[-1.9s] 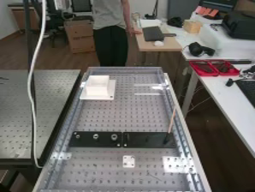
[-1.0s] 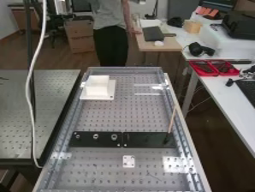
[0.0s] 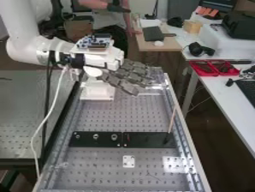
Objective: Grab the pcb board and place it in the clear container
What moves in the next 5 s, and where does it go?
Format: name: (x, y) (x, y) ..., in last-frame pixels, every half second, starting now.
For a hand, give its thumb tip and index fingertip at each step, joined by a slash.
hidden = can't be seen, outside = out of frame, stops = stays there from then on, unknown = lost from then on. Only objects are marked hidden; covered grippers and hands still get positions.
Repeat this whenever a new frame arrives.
five-fingered robot hand: (128, 76)/(151, 70) (127, 106)/(151, 105) (124, 120)/(140, 117) (125, 125)/(138, 121) (126, 129)/(139, 125) (125, 133)/(136, 129) (125, 135)/(135, 132) (126, 137)/(133, 135) (127, 137)/(132, 136) stops
human hand in black glove on the left: (124, 12)/(131, 11) (125, 22)/(131, 21) (126, 25)/(132, 25) (127, 29)/(133, 28) (126, 31)/(133, 30) (126, 33)/(131, 32) (126, 33)/(130, 32) (126, 34)/(129, 33) stops

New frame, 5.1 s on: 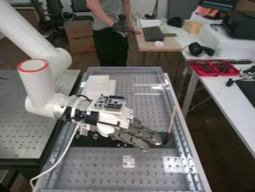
small red pcb board: hidden hidden (129, 113) hidden hidden hidden hidden (140, 91) stops
five-fingered robot hand: (127, 138)/(131, 137) (126, 136)/(131, 135) (127, 113)/(131, 112) (132, 98)/(136, 98) (137, 84)/(141, 83) (143, 69)/(147, 69) (141, 84)/(145, 84) (140, 84)/(156, 79) (145, 73)/(161, 61) (152, 63)/(161, 41) (124, 43)/(143, 31)
human hand in black glove on the left: (126, 34)/(128, 34) (128, 28)/(131, 28) (130, 14)/(133, 12) (132, 16)/(136, 14) (135, 18)/(138, 16) (137, 20)/(141, 18) (137, 22)/(140, 22) (136, 22)/(142, 20) (129, 8)/(135, 6) outside outside
bare human hand on the right: (131, 36)/(141, 33) (131, 36)/(141, 33) (131, 36)/(141, 33) (131, 36)/(141, 33) (131, 36)/(141, 33) (131, 36)/(141, 33) (131, 36)/(141, 33) (131, 36)/(141, 33) (139, 35)/(149, 33) (143, 35)/(153, 34) (143, 34)/(153, 34)

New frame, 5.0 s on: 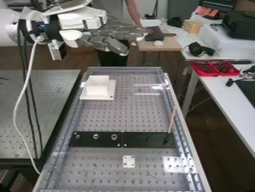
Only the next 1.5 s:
five-fingered robot hand: (124, 43)/(143, 31) (116, 42)/(136, 30) (118, 38)/(140, 24) (119, 37)/(141, 22)

